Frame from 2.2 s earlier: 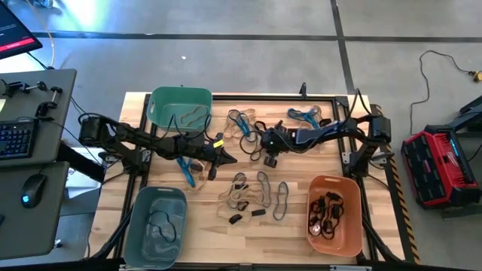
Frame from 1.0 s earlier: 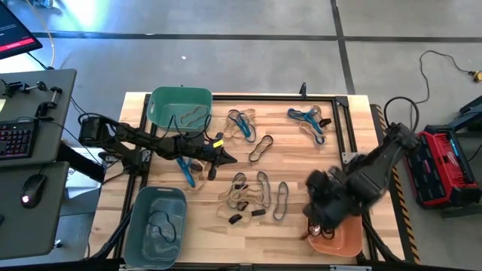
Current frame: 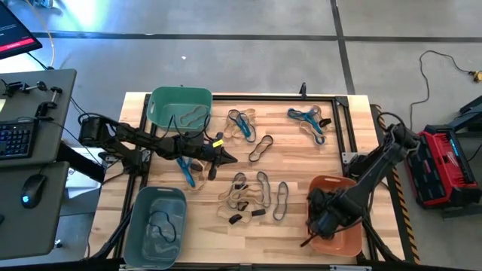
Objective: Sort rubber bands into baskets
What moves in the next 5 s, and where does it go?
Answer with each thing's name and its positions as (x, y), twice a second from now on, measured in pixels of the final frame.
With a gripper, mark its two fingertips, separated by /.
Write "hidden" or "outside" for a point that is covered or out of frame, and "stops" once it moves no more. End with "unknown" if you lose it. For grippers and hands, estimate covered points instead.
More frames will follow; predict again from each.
robot's left gripper: (238, 161)/(238, 161) (238, 161)/(238, 161) (237, 162)/(237, 162) (236, 163)/(236, 163) (236, 163)/(236, 163) (236, 163)/(236, 163) (236, 163)/(236, 163) (236, 163)/(236, 163) (234, 162)/(234, 162) (213, 173)/(212, 174) (205, 167)/(203, 173)
robot's right gripper: (318, 214)/(322, 209) (296, 199)/(302, 190) (257, 193)/(260, 183) (261, 214)/(261, 204) (261, 215)/(260, 210) (268, 211)/(268, 211) (315, 211)/(315, 211) (328, 212)/(328, 212) (330, 208)/(332, 205) (324, 208)/(330, 201) (323, 204)/(328, 197)

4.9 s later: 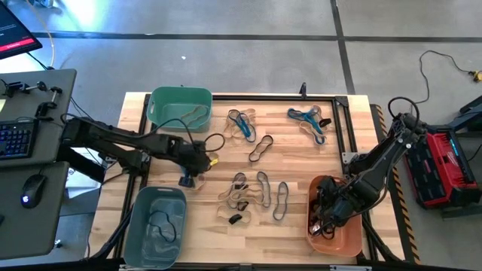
black rubber band: hidden hidden hidden hidden (209, 180) (223, 182) (226, 182) (227, 182) hidden hidden hidden
robot's left gripper: (205, 167)/(203, 172) (202, 163)/(200, 169) (198, 164)/(197, 166) (197, 168)/(197, 168) (211, 178)/(211, 178) (223, 179)/(223, 179) (227, 179)/(227, 179) (228, 179)/(228, 179) (232, 177)/(230, 183) (238, 175)/(236, 183) (238, 175)/(236, 183)
robot's right gripper: (323, 204)/(328, 197) (323, 204)/(328, 197) (322, 206)/(327, 200) (303, 194)/(303, 193) (268, 187)/(268, 186) (238, 185)/(241, 176) (230, 184)/(232, 176) (231, 182)/(231, 181) (235, 187)/(235, 187) (284, 203)/(284, 203) (329, 218)/(329, 218)

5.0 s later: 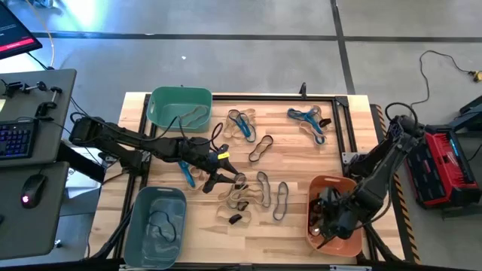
robot's left gripper: (238, 175)/(236, 183) (238, 175)/(235, 183) (235, 179)/(233, 185) stops
robot's right gripper: (329, 218)/(329, 218) (335, 222)/(336, 221) (332, 214)/(338, 208) (288, 191)/(291, 185) (257, 185)/(258, 179) (248, 187)/(250, 180) (247, 192)/(248, 185) (249, 189)/(251, 182) (248, 188)/(250, 181) (247, 190)/(248, 183) (245, 188)/(246, 185)

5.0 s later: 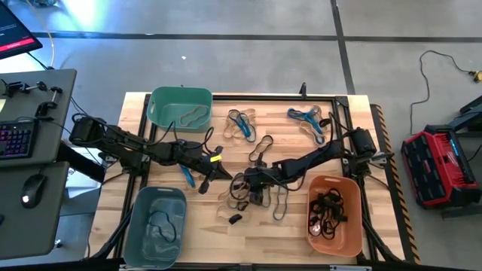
black rubber band: (240, 187) (253, 185) hidden hidden hidden hidden hidden hidden (331, 210) stops
robot's right gripper: (245, 188)/(246, 185) (253, 186)/(253, 186) (277, 189)/(277, 189) (320, 205)/(320, 205) (335, 223)/(335, 223) (335, 218)/(338, 213) (304, 188)/(308, 181) (263, 199)/(264, 191) (248, 212)/(247, 202) (249, 215)/(248, 208) (252, 212)/(251, 212)

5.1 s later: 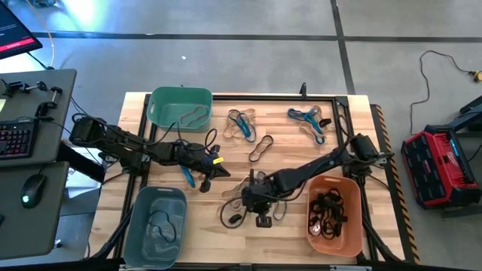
robot's left gripper: (230, 176)/(230, 176) (230, 176)/(230, 176) (231, 176)/(231, 176) (231, 176)/(231, 176) (233, 166)/(233, 166) (237, 162)/(237, 162) stops
robot's right gripper: (254, 211)/(254, 211) (282, 213)/(282, 213) (316, 224)/(316, 224) (324, 215)/(324, 215) (321, 217)/(322, 216) (312, 192)/(314, 187) (303, 147)/(303, 147) (314, 128)/(314, 128) (326, 124)/(332, 124) (326, 119)/(333, 120) (326, 122)/(331, 124)

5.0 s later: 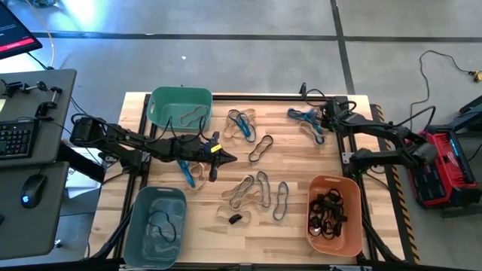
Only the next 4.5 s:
black rubber band: (325, 122) (325, 122) hidden hidden (282, 151) (291, 181) hidden hidden hidden hidden
robot's right gripper: (326, 122)/(331, 124) (327, 117)/(327, 117) (325, 110)/(325, 110) (307, 109)/(307, 109) (283, 137)/(283, 137) (286, 180)/(286, 180) (314, 197)/(314, 197) (324, 210)/(324, 210) (331, 204)/(334, 202) (310, 193)/(316, 187)

